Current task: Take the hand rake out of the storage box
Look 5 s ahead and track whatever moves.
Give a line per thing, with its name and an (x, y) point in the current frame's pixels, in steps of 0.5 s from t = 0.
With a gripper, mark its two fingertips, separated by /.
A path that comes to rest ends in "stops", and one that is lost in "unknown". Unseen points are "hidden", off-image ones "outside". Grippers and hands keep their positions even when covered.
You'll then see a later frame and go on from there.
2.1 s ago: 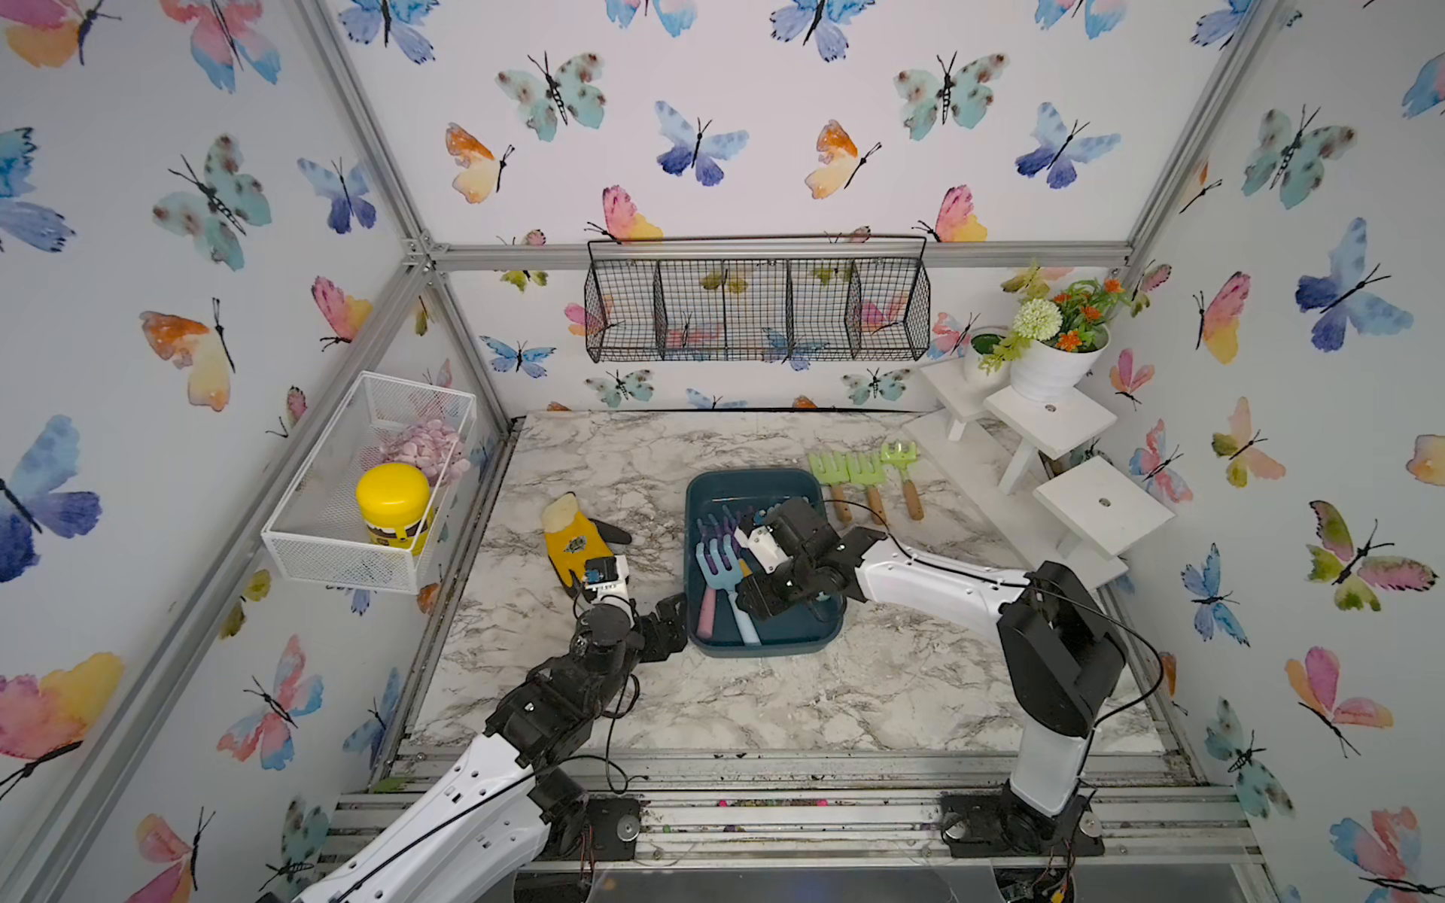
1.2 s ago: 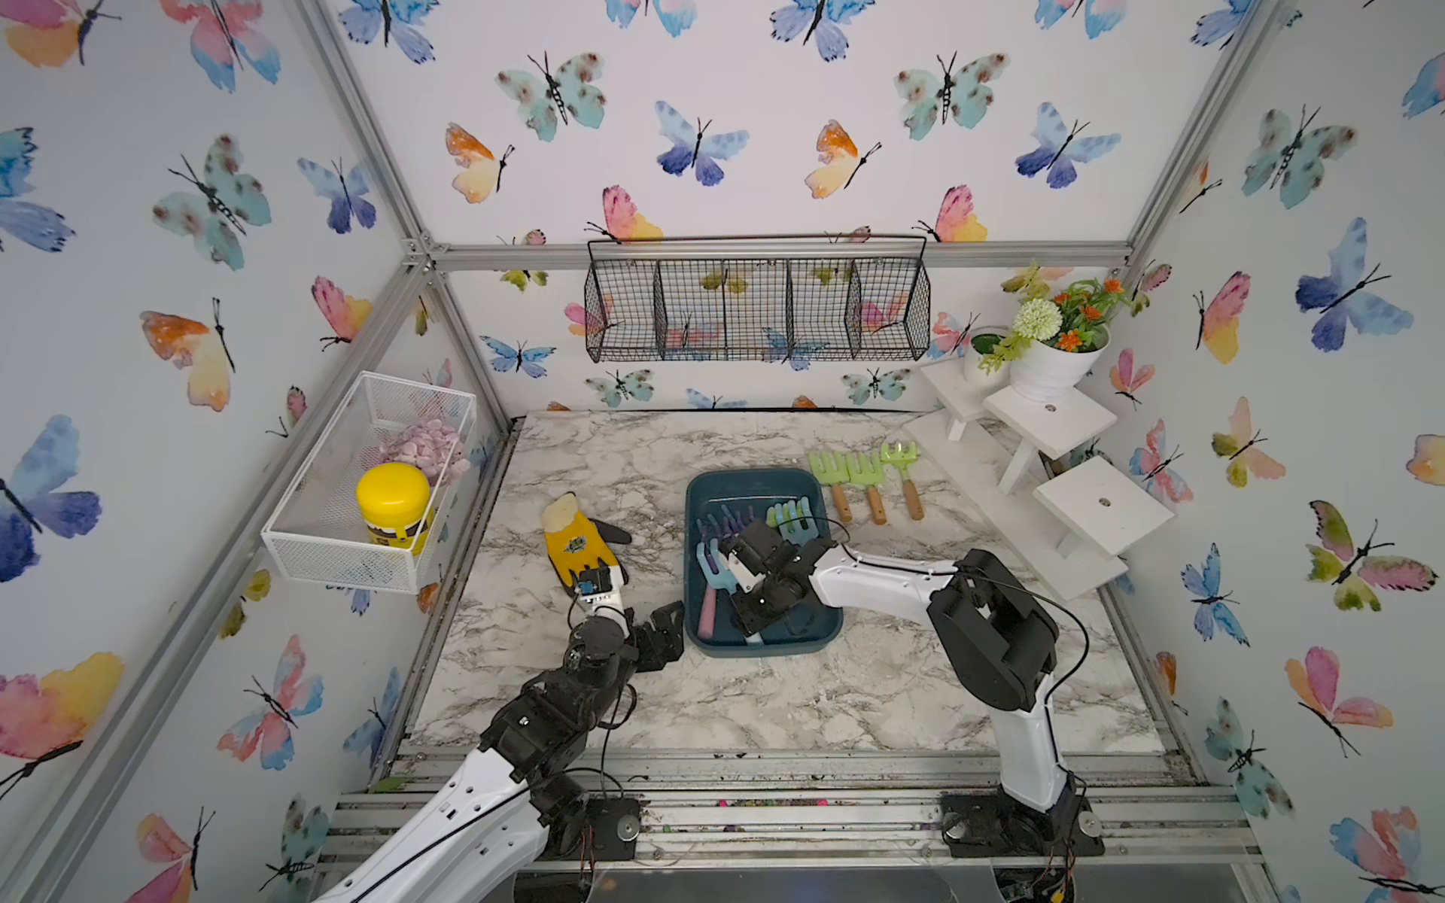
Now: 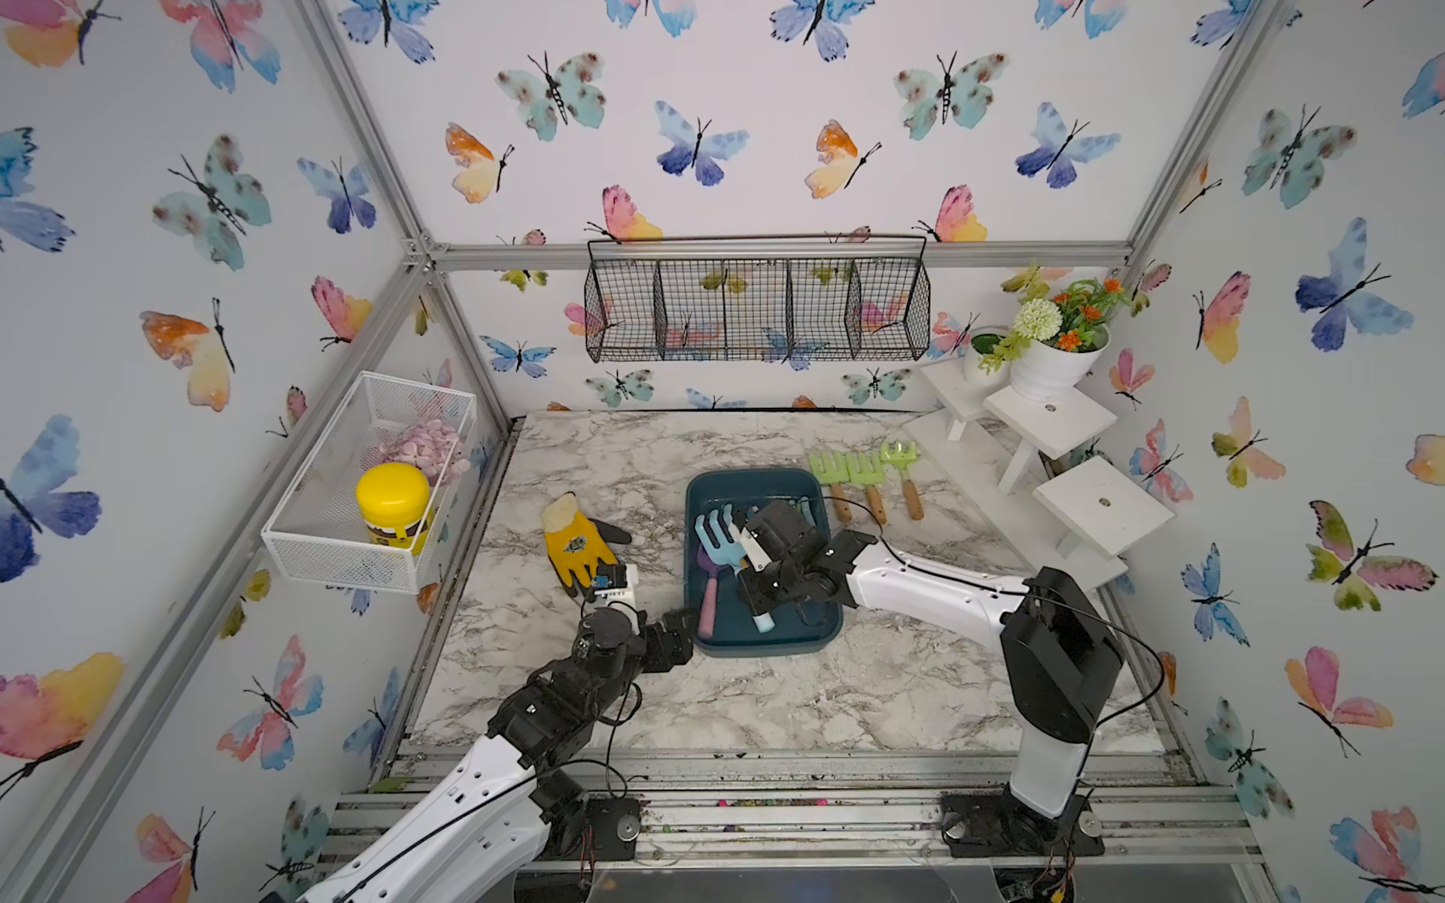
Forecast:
light blue hand fork: (734, 564) (777, 537) (845, 551) (866, 579) (859, 592) stops
left gripper: (691, 614)/(691, 652) (714, 614)/(711, 650) (752, 625)/(733, 664) (771, 639)/(750, 677) (770, 639)/(750, 677) (768, 639)/(750, 677) (761, 637)/(745, 676) (727, 629)/(720, 670) (693, 621)/(695, 664) (678, 610)/(681, 657) (676, 612)/(678, 658)
right gripper: (743, 594)/(759, 598) (783, 576)/(799, 576) (846, 589)/(862, 586) (866, 608)/(881, 606) (857, 613)/(873, 611) (849, 605)/(867, 605) (839, 586)/(847, 613) (812, 568)/(825, 598) (786, 551)/(804, 582) (748, 568)/(766, 593) (760, 565)/(779, 578)

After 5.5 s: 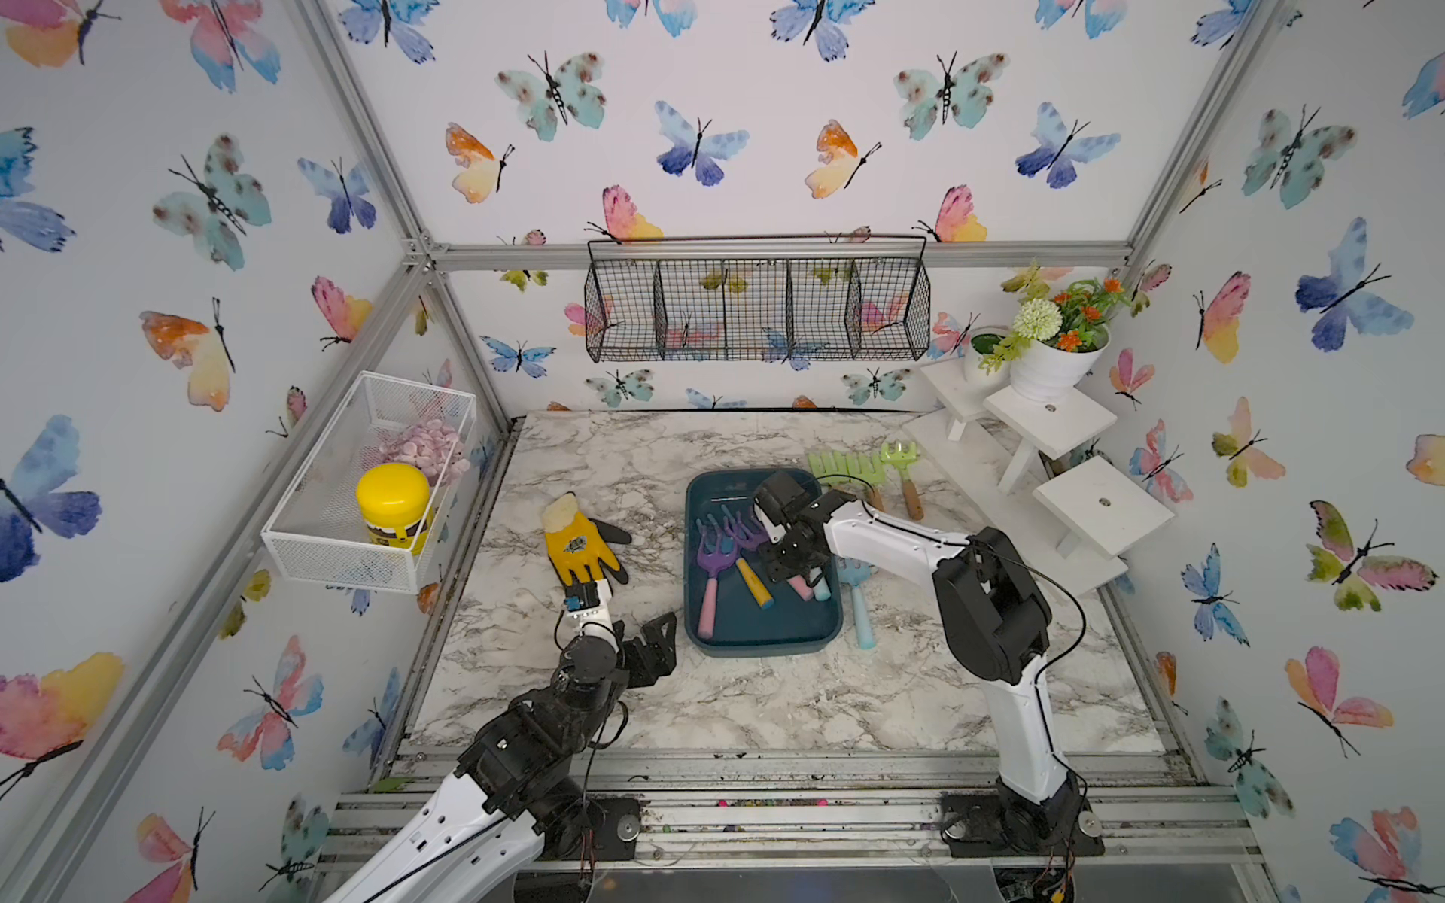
purple rake with pink handle: (768, 551) (764, 553) (761, 553) (761, 555) (759, 531) (794, 534) (851, 557) (888, 574) (898, 584) stops
left gripper: (673, 614)/(675, 659) (675, 614)/(675, 659) (675, 614)/(675, 659) (675, 614)/(675, 659) (677, 616)/(677, 661) (685, 619)/(687, 664) (699, 623)/(698, 664) stops
right gripper: (772, 562)/(792, 564) (767, 568)/(785, 566) (765, 571)/(781, 567) (765, 573)/(781, 569) (770, 560)/(786, 555) (803, 564)/(819, 559) (857, 590)/(872, 585) (890, 602)/(906, 598) (897, 608)/(913, 604) (893, 609)/(911, 606) (886, 603)/(909, 612)

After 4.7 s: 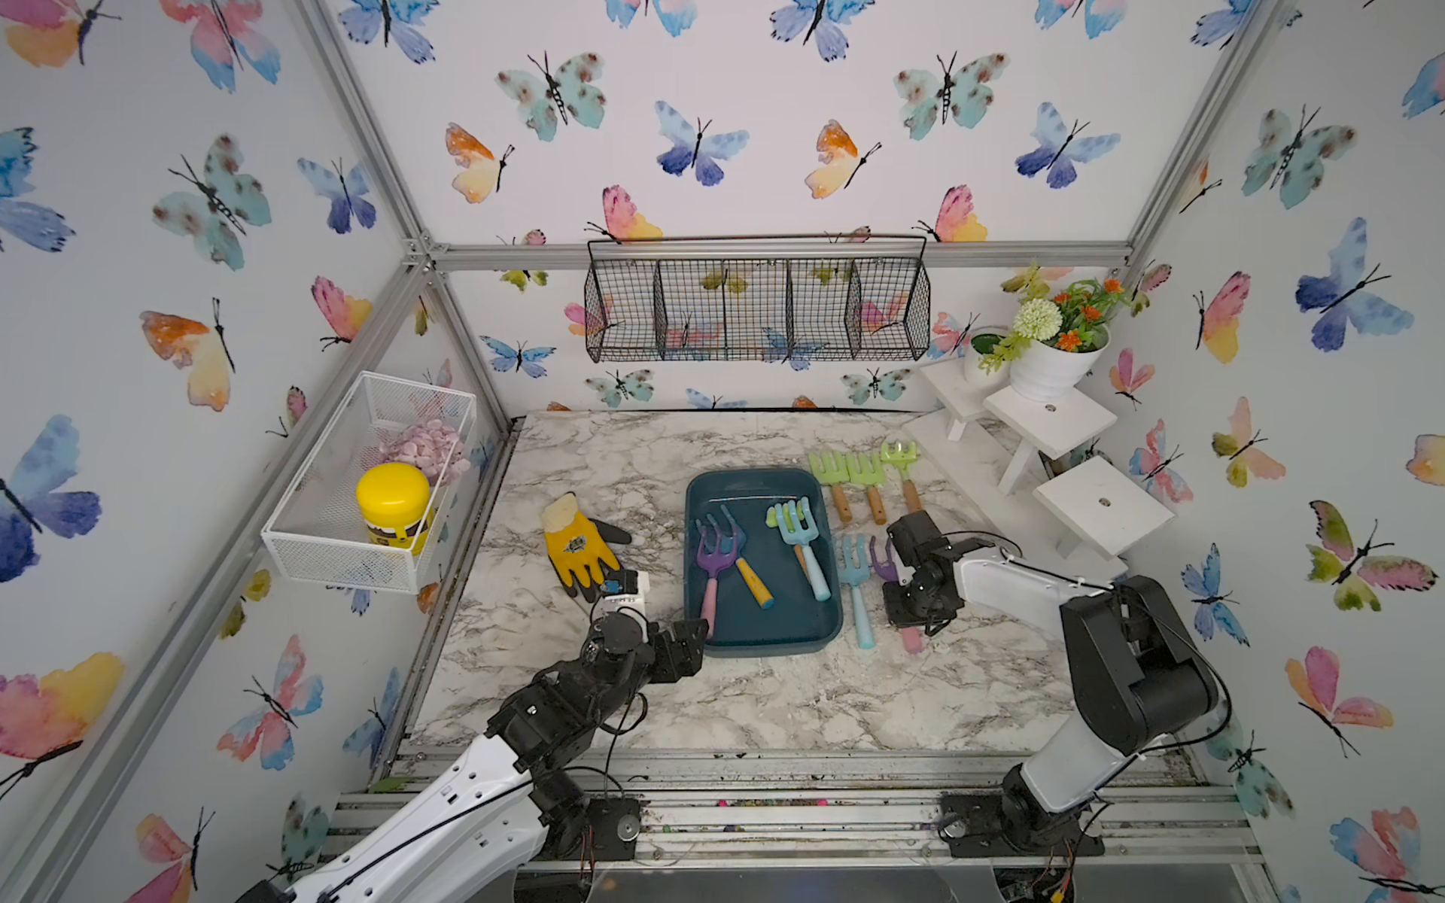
teal rake with yellow handle: (736, 558) (736, 558) (736, 558) (736, 558) (736, 558) (736, 558) (738, 557) (740, 556) (755, 541) (774, 520) (796, 518)
right gripper: (892, 610)/(910, 607) (884, 597)/(903, 613) (878, 578)/(885, 614) (836, 544)/(847, 578) (764, 565)/(779, 595) (752, 573)/(770, 600) (752, 577)/(769, 590) (752, 581)/(768, 579) (766, 569)/(780, 563) (786, 552)/(799, 545) (807, 555)/(821, 548)

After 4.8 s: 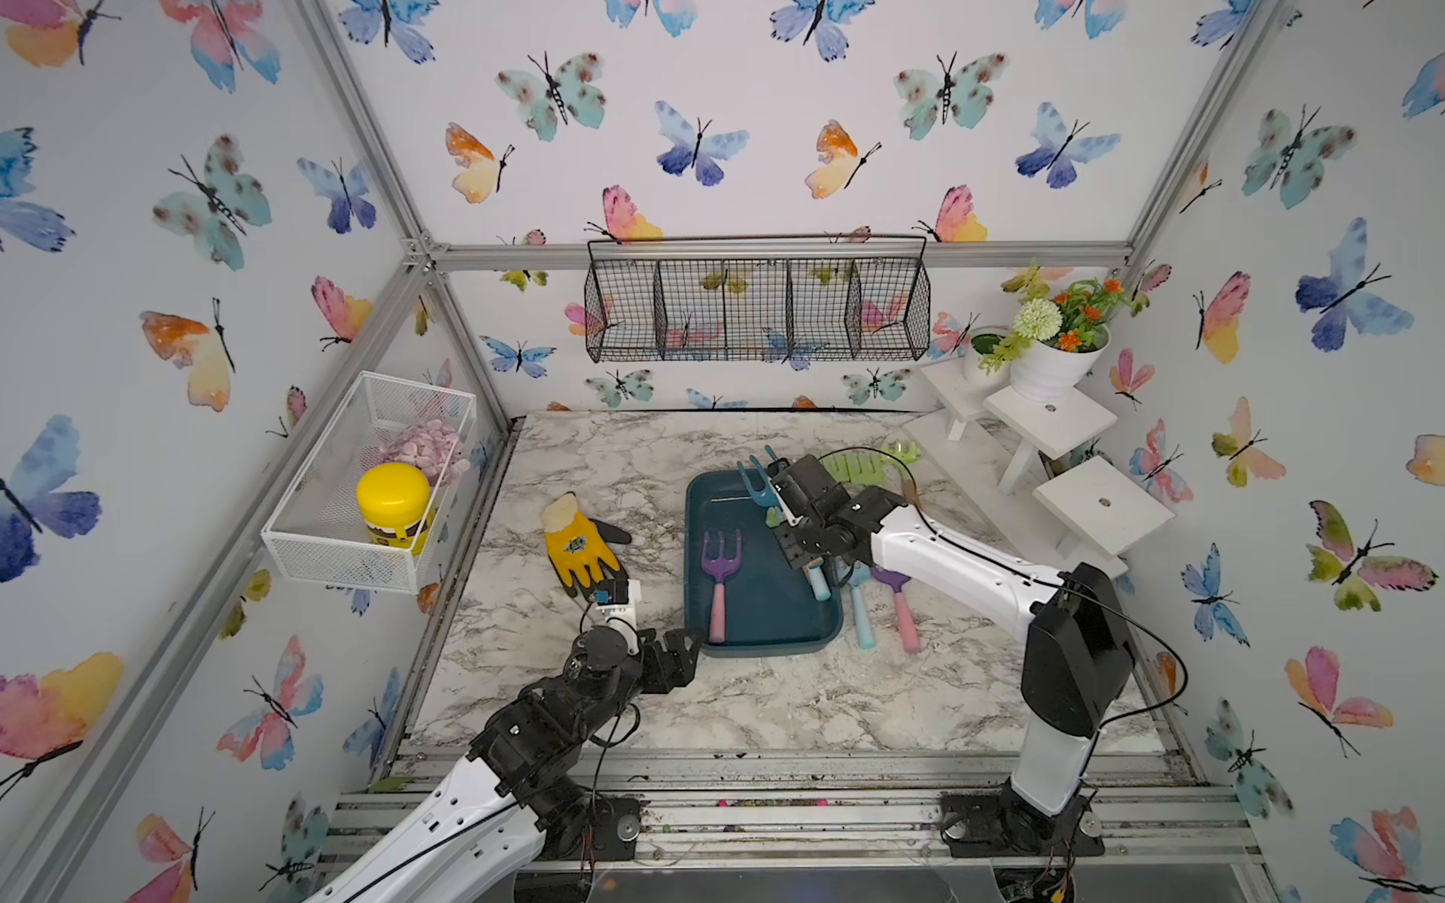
teal rake with yellow handle: (783, 512) (822, 531) (899, 537) (932, 552) (935, 571) stops
left gripper: (698, 634)/(693, 677) (698, 632)/(693, 675) (709, 622)/(701, 667) (715, 618)/(705, 663) (718, 616)/(707, 661) (717, 617)/(706, 662) (713, 619)/(704, 664) (712, 618)/(703, 663) (721, 611)/(712, 650) (741, 591)/(731, 628) (743, 589)/(738, 623)
right gripper: (795, 549)/(808, 542) (831, 567)/(847, 560) (902, 570)/(919, 565) (932, 578)/(950, 574) (935, 589)/(953, 585) (934, 588)/(952, 586) (929, 592)/(951, 591) (923, 591)/(949, 597) (915, 554)/(922, 584) (899, 542)/(912, 578) (883, 558)/(910, 594)

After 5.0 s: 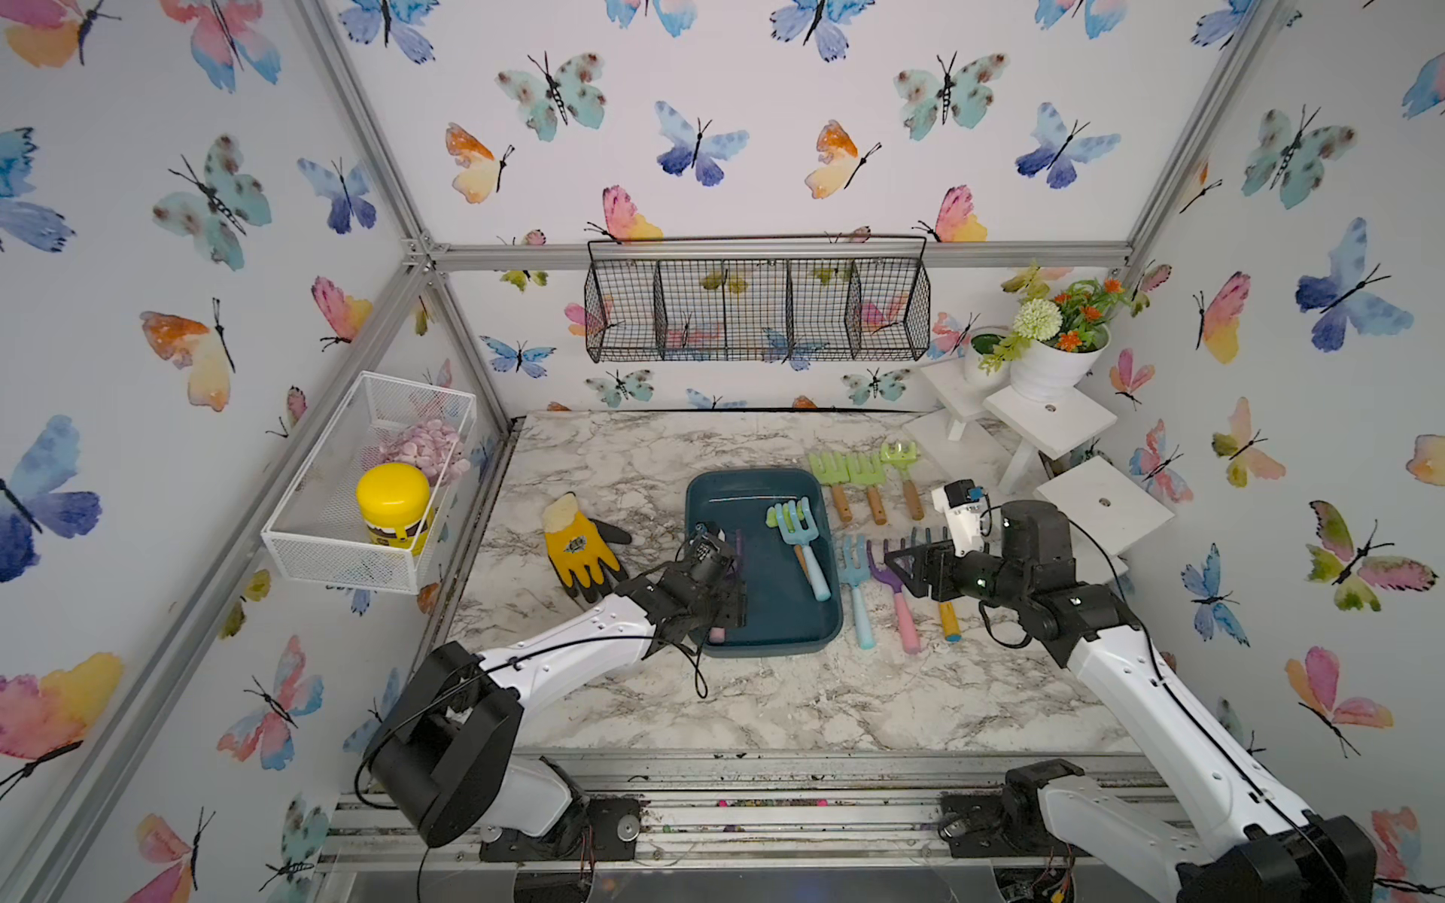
purple fork with pink handle: (720, 582) (722, 582) (728, 581) (734, 581) (734, 580) (736, 568) (726, 527) (697, 474) (663, 464) (641, 469) (630, 468)
left gripper: (743, 589)/(738, 623) (747, 582)/(743, 616) (739, 589)/(747, 611) (730, 596)/(750, 605) (727, 598)/(743, 601) (728, 589)/(742, 591) (717, 555)/(734, 557) (688, 503)/(706, 505) (657, 490)/(673, 492) (637, 492)/(652, 491) (625, 489)/(641, 487)
right gripper: (883, 558)/(910, 594) (876, 567)/(910, 603) (875, 568)/(909, 604) (874, 569)/(908, 605) (874, 569)/(908, 605) (875, 576)/(909, 612) (874, 588)/(909, 624) (870, 591)/(906, 625) stops

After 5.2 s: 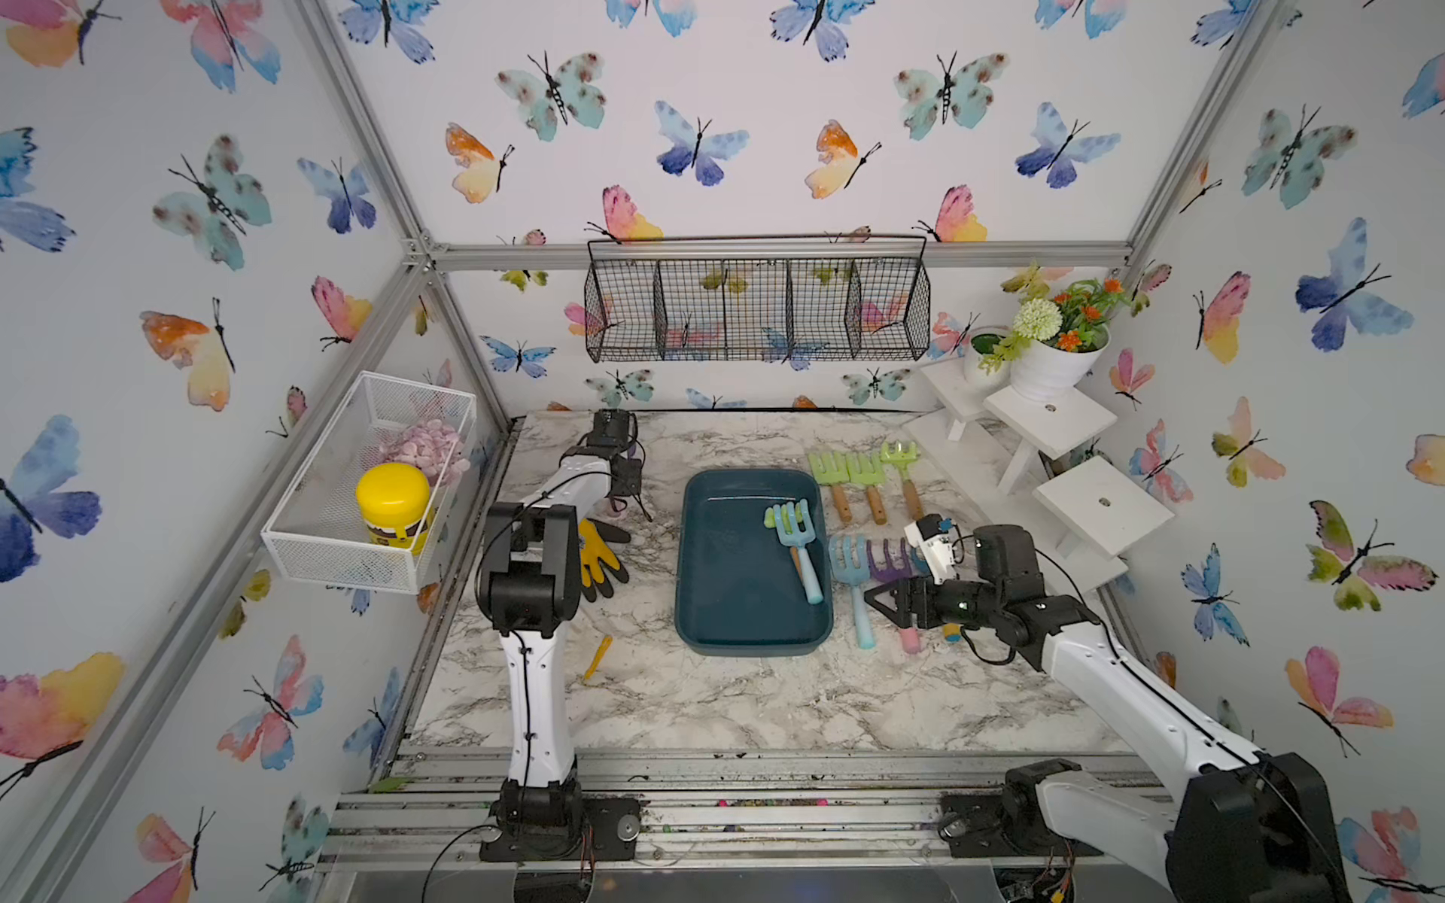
left gripper: (621, 488)/(637, 485) (620, 484)/(637, 484) (623, 488)/(643, 488) (634, 487)/(653, 493) (676, 475)/(681, 505) (729, 490)/(731, 525) (794, 542)/(793, 580) (801, 560)/(796, 597) stops
right gripper: (863, 594)/(901, 628) (863, 594)/(901, 628) (863, 594)/(901, 628) (863, 594)/(901, 628) (864, 593)/(902, 627) (871, 589)/(906, 624) (881, 578)/(911, 614) (888, 567)/(909, 601) (874, 551)/(883, 584) (853, 539)/(860, 570) (842, 531)/(849, 562)

